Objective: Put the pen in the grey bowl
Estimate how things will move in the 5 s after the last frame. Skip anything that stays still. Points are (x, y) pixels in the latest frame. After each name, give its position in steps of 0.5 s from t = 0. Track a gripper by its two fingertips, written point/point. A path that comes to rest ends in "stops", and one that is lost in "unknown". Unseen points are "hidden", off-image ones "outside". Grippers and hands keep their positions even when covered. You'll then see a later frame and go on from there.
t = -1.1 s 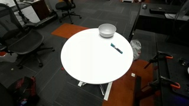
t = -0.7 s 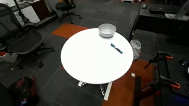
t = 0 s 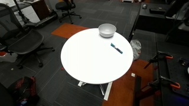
gripper: (166, 16)/(171, 34) (149, 16)/(140, 27) (140, 25)/(130, 32) (134, 32)/(124, 37) (130, 36)/(121, 40) (125, 39)/(116, 44) (123, 42)/(114, 46) (122, 43)/(114, 48) stops

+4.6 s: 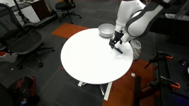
teal and black pen: (117, 48) (117, 48) (117, 48) (117, 46) (116, 44) (117, 31) (115, 20) (112, 17) (110, 20) (108, 20) (107, 24)
gripper: (120, 44)/(113, 48) (120, 44)/(113, 48) (117, 46)/(114, 48) (116, 46)/(115, 47) (115, 43)/(114, 44) (117, 29)/(115, 30) (114, 18)/(112, 18) (111, 15)/(110, 16) (110, 19)/(108, 20) (108, 19)/(106, 20) (107, 20)/(106, 21)

